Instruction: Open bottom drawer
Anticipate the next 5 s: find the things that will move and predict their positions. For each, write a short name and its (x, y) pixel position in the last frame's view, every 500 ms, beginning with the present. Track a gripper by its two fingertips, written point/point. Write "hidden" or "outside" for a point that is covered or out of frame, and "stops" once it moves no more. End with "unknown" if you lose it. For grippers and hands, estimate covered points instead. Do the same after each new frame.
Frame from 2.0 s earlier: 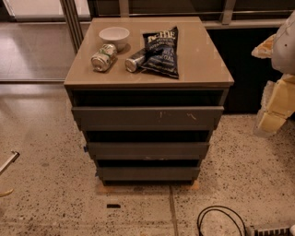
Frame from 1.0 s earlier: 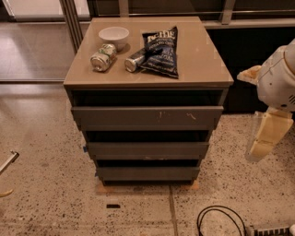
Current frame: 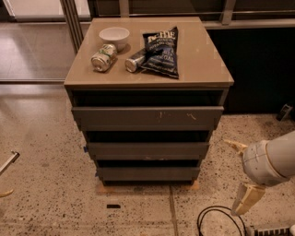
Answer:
robot gripper with yellow fingers: (224, 141)/(235, 213) (217, 152)/(227, 221) (209, 163)/(219, 228) (200, 172)/(210, 233) (192, 177)/(198, 234) (182, 174)/(181, 225) (169, 169)/(165, 215) (161, 171)/(155, 212) (158, 173)/(151, 212) (159, 171)/(153, 209) (160, 170)/(154, 205)

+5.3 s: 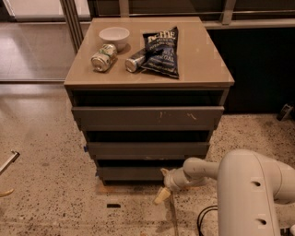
grey drawer: (148, 171) (148, 171) (148, 171) (148, 171) (148, 172) (148, 174) (148, 175) (148, 178) (148, 183) (148, 185) (148, 185)
robot gripper with yellow fingers: (161, 169)/(155, 202) (161, 167)/(155, 199) (161, 164)/(154, 195) (160, 163)/(153, 191) (159, 165)/(153, 189) (159, 167)/(153, 191) (162, 168)/(155, 195) (161, 177)/(156, 195) (161, 188)/(159, 201) (165, 183)/(162, 213) (166, 184)/(163, 218)

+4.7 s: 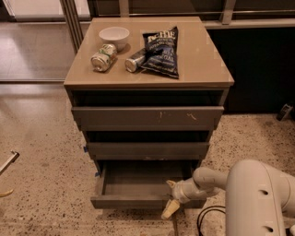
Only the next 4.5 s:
grey drawer: (148, 185) (148, 185) (148, 186) (148, 187) (148, 192) (148, 196) (148, 198) stops
robot gripper with yellow fingers: (167, 182)/(163, 218) (166, 185)/(163, 219) (166, 189)/(163, 219) (167, 194)/(163, 219) (166, 204)/(165, 215) (167, 212)/(166, 225) (168, 216)/(167, 229) (168, 220)/(167, 233) stops

